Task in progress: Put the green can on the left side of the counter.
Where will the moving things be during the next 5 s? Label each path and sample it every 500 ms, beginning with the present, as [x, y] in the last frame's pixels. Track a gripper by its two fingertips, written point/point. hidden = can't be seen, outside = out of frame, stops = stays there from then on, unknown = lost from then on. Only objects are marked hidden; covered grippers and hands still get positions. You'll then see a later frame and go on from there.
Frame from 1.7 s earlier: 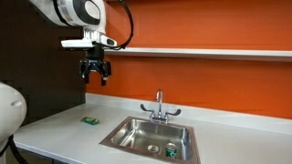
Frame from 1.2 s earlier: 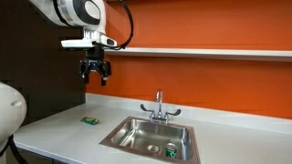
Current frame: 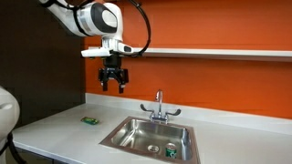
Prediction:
gripper: [121, 93]/[106, 91] [137, 105]/[122, 101] [150, 120]/[136, 115] [160, 131]/[146, 125] [167, 136]/[153, 131] [172, 141]/[158, 135] [176, 145]/[163, 138] [177, 149]/[163, 142] [177, 153]/[163, 146] [178, 154]/[164, 147] [179, 154]/[165, 148]

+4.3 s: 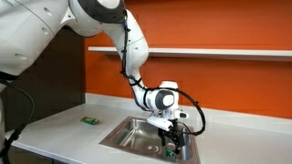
green soda can: [171, 152] [171, 152] [171, 152] [171, 152] [171, 152] [167, 148] [164, 140] [158, 130] [148, 120] [133, 112] [118, 111]
gripper: [178, 154]/[164, 147] [179, 154]/[165, 147] [179, 155]/[165, 149] [177, 156]/[167, 151] [177, 156]/[167, 151] [172, 150]/[163, 146] [169, 138]/[160, 135] [165, 128]/[155, 126] [154, 116]/[145, 115] [139, 108]/[130, 108] [124, 105]/[114, 105]

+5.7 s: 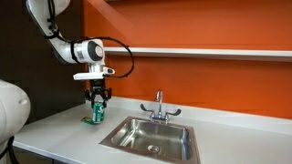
green soda can: [98, 113] [94, 117] [91, 121] [89, 125] [89, 127] stops
gripper: [105, 107]/[95, 108] [100, 112]/[89, 113] [98, 117]/[87, 117] [97, 119]/[85, 120] [96, 122]/[85, 123] [97, 122]/[85, 123] [99, 120]/[83, 121] [100, 112]/[84, 113] [101, 104]/[84, 105] [103, 96]/[87, 97] [105, 94]/[88, 95]

